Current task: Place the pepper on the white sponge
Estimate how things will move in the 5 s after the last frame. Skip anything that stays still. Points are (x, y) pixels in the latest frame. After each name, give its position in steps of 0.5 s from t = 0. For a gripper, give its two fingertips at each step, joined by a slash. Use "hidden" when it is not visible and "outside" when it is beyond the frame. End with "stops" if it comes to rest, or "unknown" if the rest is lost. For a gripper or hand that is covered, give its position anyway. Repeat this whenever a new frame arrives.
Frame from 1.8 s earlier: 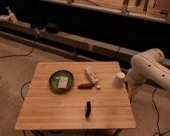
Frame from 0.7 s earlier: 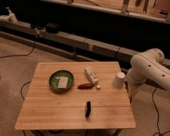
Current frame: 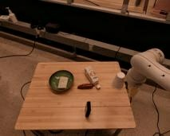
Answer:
robot's right gripper: (130, 96)/(126, 81) (131, 96)/(127, 80) (131, 94)/(128, 79) (132, 91)/(128, 76) (129, 86)/(124, 72) (130, 83)/(125, 70) (128, 82)/(123, 69) (126, 83)/(121, 70) (123, 82)/(119, 70) (122, 83)/(117, 71) (121, 86)/(116, 76)

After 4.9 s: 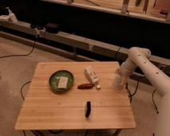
white paper cup: (119, 80) (118, 81) (116, 80) (112, 80) (107, 82) (100, 84) (99, 85) (94, 91) (90, 97) (88, 100) (87, 104)
robot's right gripper: (121, 86)/(116, 75) (120, 83)/(117, 78) (116, 79)/(116, 78) (114, 77)/(114, 77) (107, 77)/(106, 76) (102, 82)/(101, 81) (101, 83)/(100, 82) (93, 88)/(91, 88) (90, 94)/(89, 93) (89, 97)/(87, 96) (93, 102)/(81, 96)

